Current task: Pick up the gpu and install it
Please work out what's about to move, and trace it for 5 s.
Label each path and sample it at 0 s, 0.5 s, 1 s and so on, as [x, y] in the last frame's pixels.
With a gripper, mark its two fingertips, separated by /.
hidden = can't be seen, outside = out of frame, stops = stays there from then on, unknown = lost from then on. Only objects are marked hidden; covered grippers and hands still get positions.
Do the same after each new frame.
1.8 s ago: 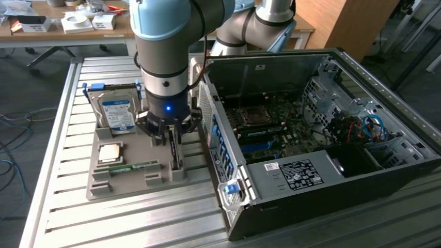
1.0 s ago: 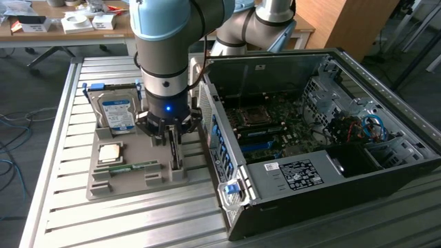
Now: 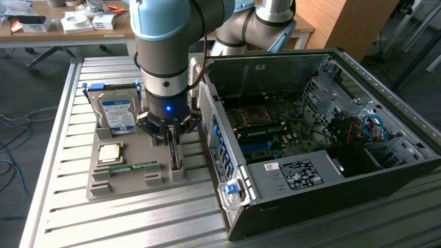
black graphics card: [174, 144] [174, 144] [174, 144] [174, 144] [174, 144] [174, 144] [174, 143] [174, 140] [173, 135] [173, 128] [172, 121]
gripper: [178, 143]/[168, 144] [179, 142]/[169, 143] [179, 142]/[169, 143] [179, 142]/[169, 143] [178, 143]/[171, 143] [178, 143]/[171, 143] [178, 142]/[171, 143] [177, 138]/[170, 139] [177, 132]/[170, 133] [177, 126]/[169, 126] [176, 119]/[168, 120]

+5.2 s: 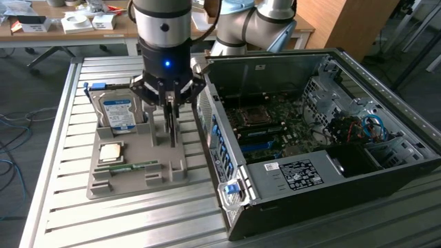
black graphics card: [172, 118] [172, 113] [172, 108] [171, 103] [171, 98] [171, 94] [171, 91] [170, 88] [170, 85] [170, 82] [170, 79]
gripper: [176, 116]/[168, 116] [176, 110]/[167, 110] [175, 104]/[167, 105] [175, 99]/[166, 100] [175, 96]/[166, 96] [175, 93]/[166, 94] [175, 89]/[165, 89] [174, 86]/[165, 86] [174, 83]/[165, 84] [174, 80]/[165, 81] [174, 77]/[164, 77]

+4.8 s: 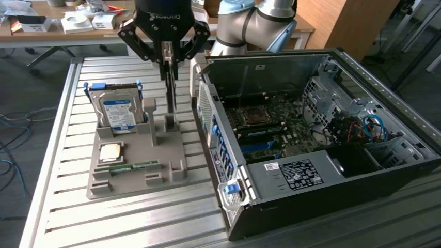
black graphics card: [170, 80] [170, 77] [171, 76] [173, 76] [180, 76] [188, 76] [196, 75] [205, 74] [215, 74] [225, 73] [235, 72]
gripper: [174, 78]/[164, 78] [174, 75]/[164, 75] [174, 75]/[164, 75] [177, 74]/[167, 75] [183, 74]/[173, 74] [190, 73]/[181, 73] [199, 72]/[189, 73] [208, 72]/[199, 72] [217, 71]/[209, 71] [227, 70]/[218, 70] [237, 69]/[228, 69]

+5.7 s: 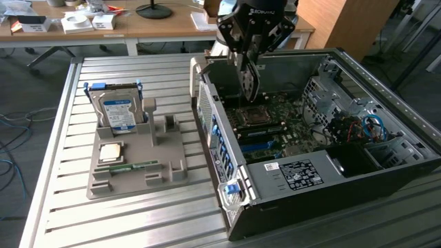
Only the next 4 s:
black graphics card: [249, 72] [257, 71] [266, 70] [274, 70] [282, 69] [289, 69] [296, 68] [302, 67] [308, 67]
gripper: [250, 68]/[242, 68] [258, 67]/[250, 68] [265, 67]/[258, 67] [273, 66]/[266, 66] [282, 65]/[274, 66] [290, 65]/[283, 65] [297, 64]/[290, 64] [304, 64]/[297, 64] [308, 63]/[301, 63]

